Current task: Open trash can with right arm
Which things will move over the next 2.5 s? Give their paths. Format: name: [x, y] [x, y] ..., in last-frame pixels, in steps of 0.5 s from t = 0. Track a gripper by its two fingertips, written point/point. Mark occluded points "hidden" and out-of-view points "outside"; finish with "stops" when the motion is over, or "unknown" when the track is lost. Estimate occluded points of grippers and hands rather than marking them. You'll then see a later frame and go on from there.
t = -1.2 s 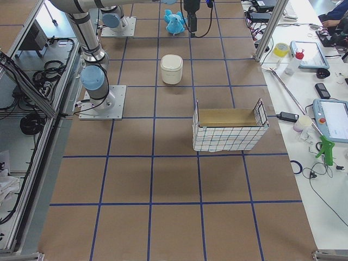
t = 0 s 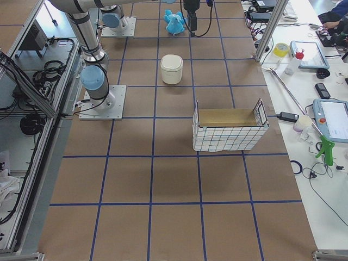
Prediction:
cream trash can lid: [172, 61] [172, 61] [172, 61] [172, 61] [172, 57] [171, 52]
black robot gripper: [192, 36]/[194, 36] [190, 38]/[192, 38] [176, 54]/[177, 54] [171, 62]/[173, 62] [175, 56]/[177, 56] [179, 49]/[181, 49]

